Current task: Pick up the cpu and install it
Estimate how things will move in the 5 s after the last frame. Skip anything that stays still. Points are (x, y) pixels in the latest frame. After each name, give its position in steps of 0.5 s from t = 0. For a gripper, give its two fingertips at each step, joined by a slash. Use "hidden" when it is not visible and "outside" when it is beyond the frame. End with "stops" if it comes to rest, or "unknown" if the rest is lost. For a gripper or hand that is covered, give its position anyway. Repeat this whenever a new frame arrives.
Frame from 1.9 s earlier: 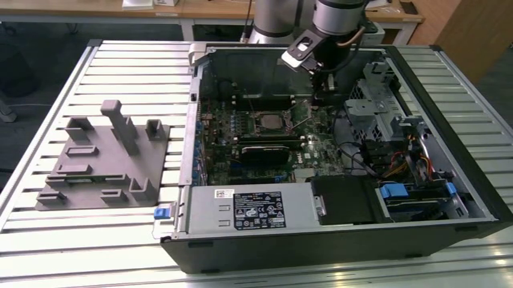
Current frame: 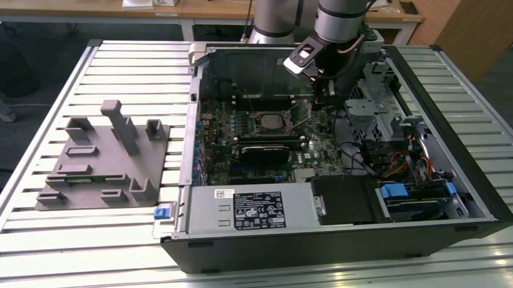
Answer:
gripper: (315, 113)/(315, 113) (314, 113)/(314, 113) (314, 113)/(314, 113) (312, 113)/(312, 113) (310, 113)/(310, 113) (308, 113)/(308, 113) (306, 113)/(306, 113) (305, 113)/(305, 113) stops

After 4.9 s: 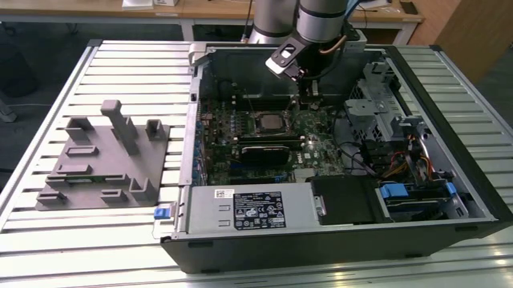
gripper: (301, 113)/(301, 113) (299, 114)/(299, 113) (298, 114)/(298, 114) (296, 114)/(296, 114) (295, 114)/(294, 114) (293, 114)/(293, 114) (292, 114)/(292, 114) (292, 114)/(292, 114) (290, 114)/(290, 114) stops

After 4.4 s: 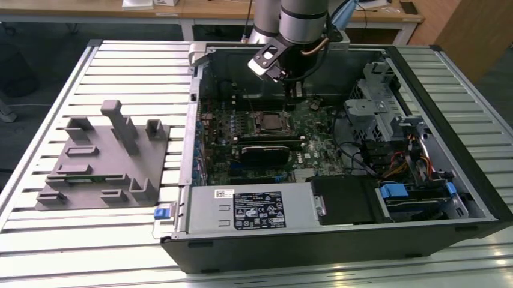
metal CPU socket retention plate: (285, 110) (284, 110) (284, 110) (284, 110) (281, 110) (279, 112) (276, 114) (275, 116) (274, 118) stops
gripper: (288, 115)/(288, 115) (288, 115)/(288, 115) (287, 115)/(287, 115) (287, 115)/(287, 115) (283, 116)/(283, 116) (277, 117)/(277, 117) (273, 119)/(273, 119) (270, 121)/(270, 121) (267, 123)/(267, 123) (264, 124)/(264, 124) (264, 126)/(264, 126)

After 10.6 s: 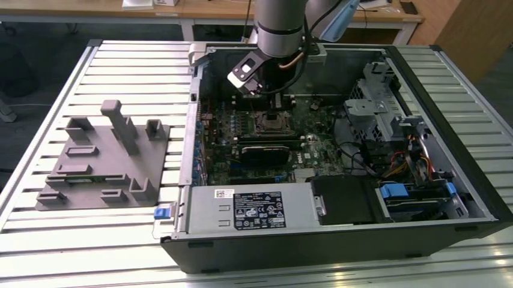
gripper: (272, 123)/(272, 123) (272, 122)/(272, 122) (272, 121)/(272, 121) (272, 120)/(272, 120) (272, 120)/(272, 119) (272, 119)/(272, 119) (272, 119)/(272, 118) (272, 118)/(272, 118) (272, 116)/(272, 116) (273, 114)/(273, 113) (273, 109)/(273, 109)

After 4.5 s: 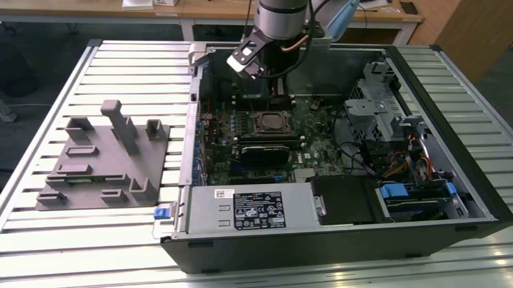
gripper: (273, 114)/(273, 113) (273, 109)/(273, 109) (274, 104)/(274, 104) stops

